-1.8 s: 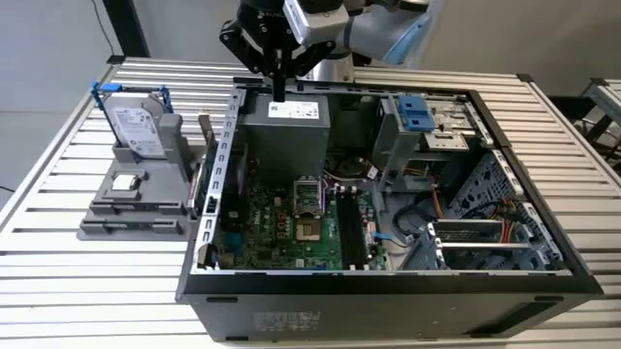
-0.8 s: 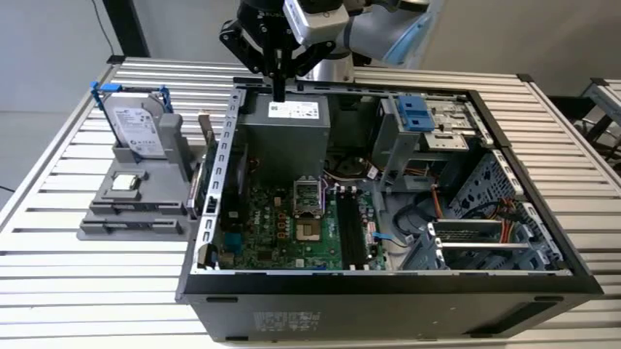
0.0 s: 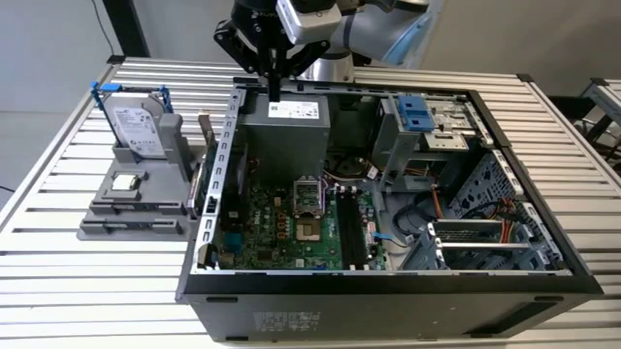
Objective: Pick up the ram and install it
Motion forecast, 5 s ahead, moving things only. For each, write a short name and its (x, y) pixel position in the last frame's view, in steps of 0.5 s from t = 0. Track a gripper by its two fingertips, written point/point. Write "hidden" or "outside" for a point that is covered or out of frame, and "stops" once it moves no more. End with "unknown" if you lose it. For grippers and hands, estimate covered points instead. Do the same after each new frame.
gripper: (276, 98)/(276, 98) (267, 98)/(267, 98) (258, 97)/(258, 97) (248, 97)/(248, 97) (240, 97)/(240, 97) (232, 97)/(232, 97) (225, 96)/(225, 96) (217, 96)/(217, 96) (210, 96)/(210, 96) (202, 96)/(202, 96) (195, 96)/(195, 96)

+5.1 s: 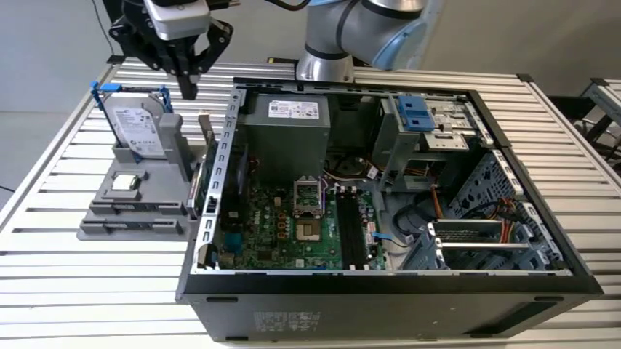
gripper: (193, 96)/(193, 96) (185, 95)/(185, 95) (177, 95)/(177, 95) (168, 95)/(168, 95) (160, 94)/(160, 94) (152, 94)/(152, 94) (143, 94)/(143, 94) (134, 94)/(134, 94) (125, 93)/(125, 93) (116, 93)/(116, 93) (107, 93)/(107, 93)

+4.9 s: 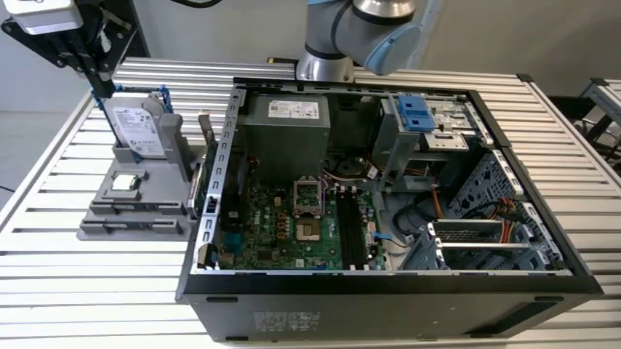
gripper: (109, 93)/(109, 93) (100, 93)/(100, 93) (96, 93)/(96, 93) (95, 94)/(95, 94) (92, 99)/(92, 99) (88, 106)/(88, 106) (85, 112)/(85, 112) (83, 116)/(83, 116) stops

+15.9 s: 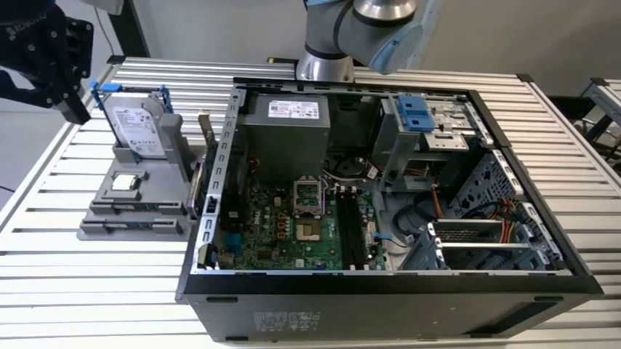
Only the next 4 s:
gripper: (80, 119)/(80, 119) (80, 120)/(80, 120) (79, 120)/(79, 120) (79, 120)/(79, 120) (79, 120)/(79, 120) (79, 121)/(79, 121) (79, 121)/(79, 121) (83, 89)/(63, 139) (83, 89)/(63, 139)

